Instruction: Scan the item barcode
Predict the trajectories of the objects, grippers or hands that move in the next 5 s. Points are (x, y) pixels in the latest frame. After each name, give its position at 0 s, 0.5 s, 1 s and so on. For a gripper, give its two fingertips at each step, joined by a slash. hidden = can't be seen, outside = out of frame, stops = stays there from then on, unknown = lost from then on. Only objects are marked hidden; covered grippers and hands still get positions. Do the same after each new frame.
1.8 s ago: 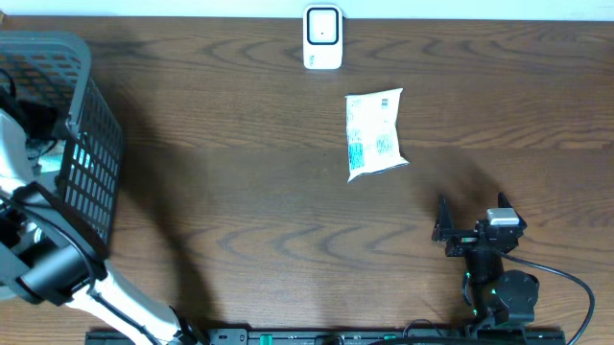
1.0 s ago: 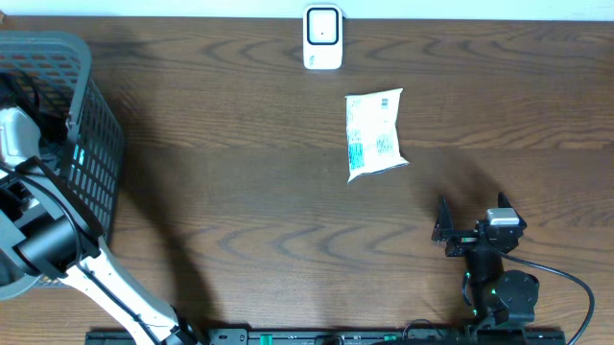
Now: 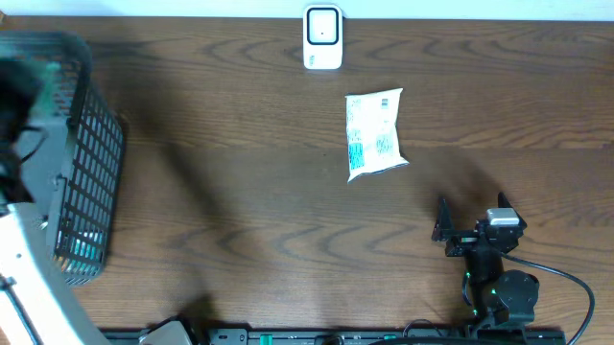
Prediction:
white snack bag: (374, 133) (374, 133) (374, 133) (383, 135) (389, 137) stops
teal pouch: (36, 88) (233, 57) (309, 107) (333, 126) (346, 138) stops
robot's left gripper: (33, 62)/(37, 56) (245, 63)/(251, 62) (310, 109)/(315, 109) (334, 132)/(341, 132) (332, 129)/(364, 126) (240, 47)/(286, 45) (35, 112)/(81, 76) outside/(11, 141) (23, 217)/(45, 179) (40, 228)/(61, 194) (41, 238)/(61, 205)

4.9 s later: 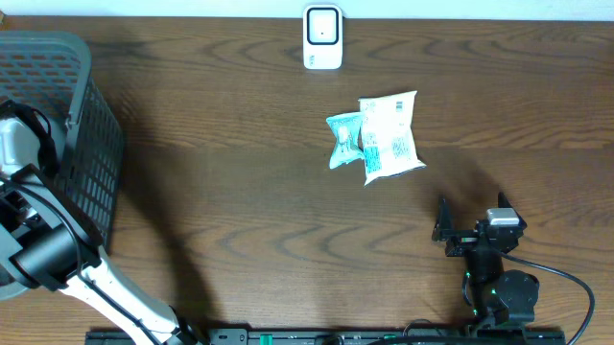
small teal tissue pack: hidden hidden hidden hidden hidden hidden hidden hidden hidden (83, 241) (43, 184)
robot's left gripper: (41, 234)/(61, 200) (38, 246)/(58, 213) (40, 251)/(58, 222) (51, 244)/(61, 230) (59, 239)/(71, 221) (27, 231)/(42, 198) (65, 250)/(79, 220) (79, 241)/(90, 210) (92, 253)/(100, 225) (92, 242)/(92, 240) (13, 157)/(13, 154)

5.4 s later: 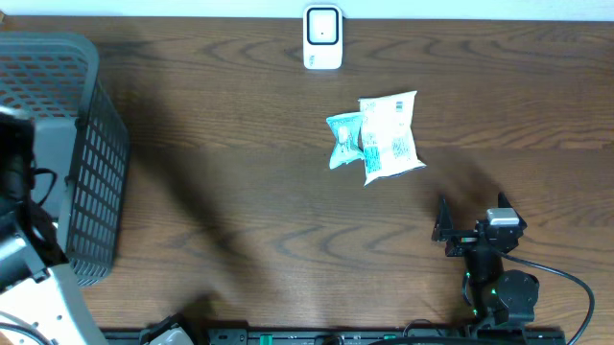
grey plastic basket: (55, 160) (55, 160) (55, 160) (55, 160) (55, 160) (55, 160) (49, 161) (8, 171) stops
small teal tissue pack: (13, 123) (155, 75) (268, 84) (308, 110) (310, 121) (313, 133) stops
robot's left gripper: outside (127, 45)/(129, 44) (292, 79)/(294, 79) (312, 120)/(327, 121) (303, 103)/(325, 105) (187, 48)/(214, 43) (77, 141)/(100, 120) (23, 174)/(35, 148) (22, 124)/(30, 113) outside outside

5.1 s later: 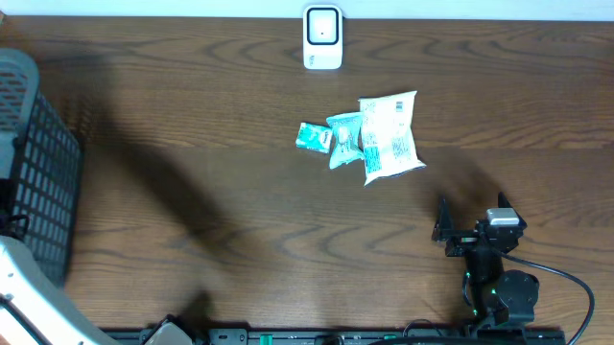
grey plastic basket: (10, 171) (12, 172) (13, 172) (23, 171) (40, 167) (59, 160) stops
robot's left gripper: outside outside outside (28, 132)/(28, 130) (60, 134)/(60, 133) (82, 111)/(82, 110) (40, 136)/(41, 135) outside outside outside outside

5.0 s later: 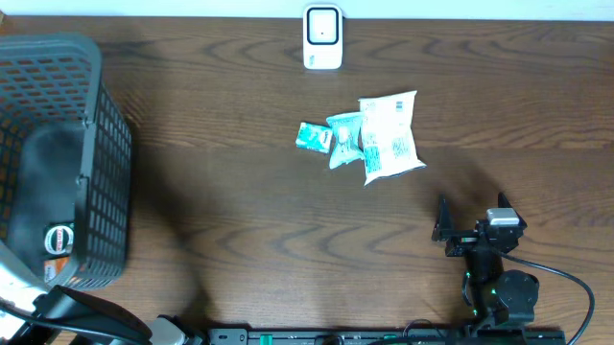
dark green box with round white logo: (59, 240) (55, 241) (55, 241) (55, 241) (55, 241) (55, 241) (55, 241) (55, 241) (55, 241) (55, 241) (47, 237)
robot's left gripper: outside outside outside outside/(9, 201) (34, 270)/(44, 222) (30, 276)/(37, 231) (35, 254)/(42, 207) (40, 254)/(48, 209) (48, 257)/(55, 213) (55, 262)/(62, 218) (55, 254)/(60, 225)

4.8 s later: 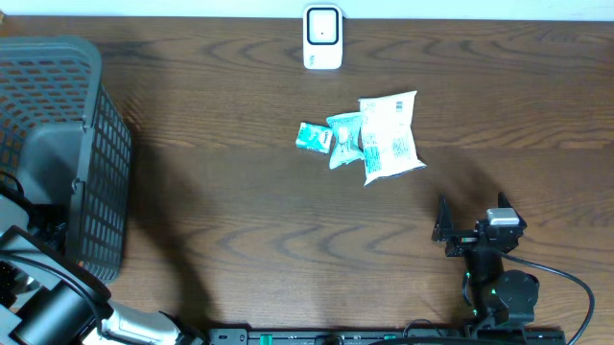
dark green box with round white logo: (55, 241) (35, 233) (78, 167) (121, 102) (188, 56) (256, 104) (268, 127) stops
robot's left gripper: (55, 257)/(61, 227) (26, 240)/(30, 208) outside (22, 116)/(21, 88) (189, 60)/(204, 42) (251, 105)/(275, 98) (248, 121)/(280, 113) (215, 79)/(251, 69) (42, 92)/(89, 64) outside outside/(19, 182)

